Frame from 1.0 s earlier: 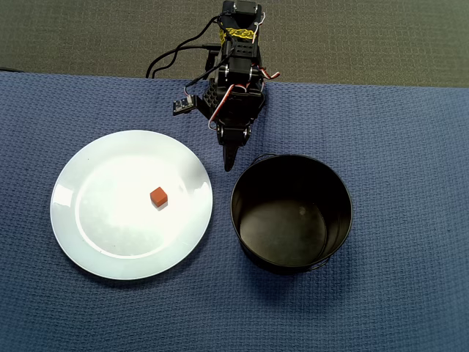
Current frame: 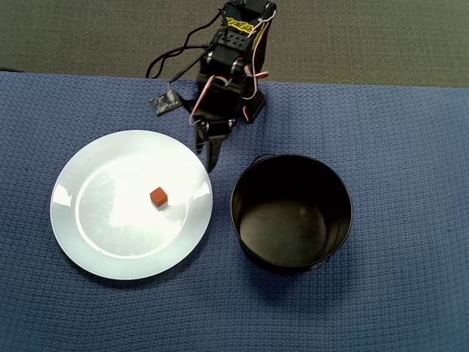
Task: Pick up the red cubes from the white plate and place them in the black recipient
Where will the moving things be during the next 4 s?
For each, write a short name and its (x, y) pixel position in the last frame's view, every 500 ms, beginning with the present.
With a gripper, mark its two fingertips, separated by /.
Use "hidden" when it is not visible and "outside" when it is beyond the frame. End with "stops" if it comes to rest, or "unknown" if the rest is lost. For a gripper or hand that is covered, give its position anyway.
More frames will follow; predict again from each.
red cube: (159, 197) (159, 197) (159, 197) (158, 196) (155, 189) (174, 175) (261, 187) (313, 210) (314, 212)
black robot gripper: (209, 172)/(199, 154) (178, 191)/(161, 173) (175, 204)/(155, 186) (169, 205)/(151, 187) (160, 197)/(150, 184) (177, 182)/(171, 169) (253, 181)/(243, 166) (258, 180)/(244, 168) (207, 171)/(207, 165)

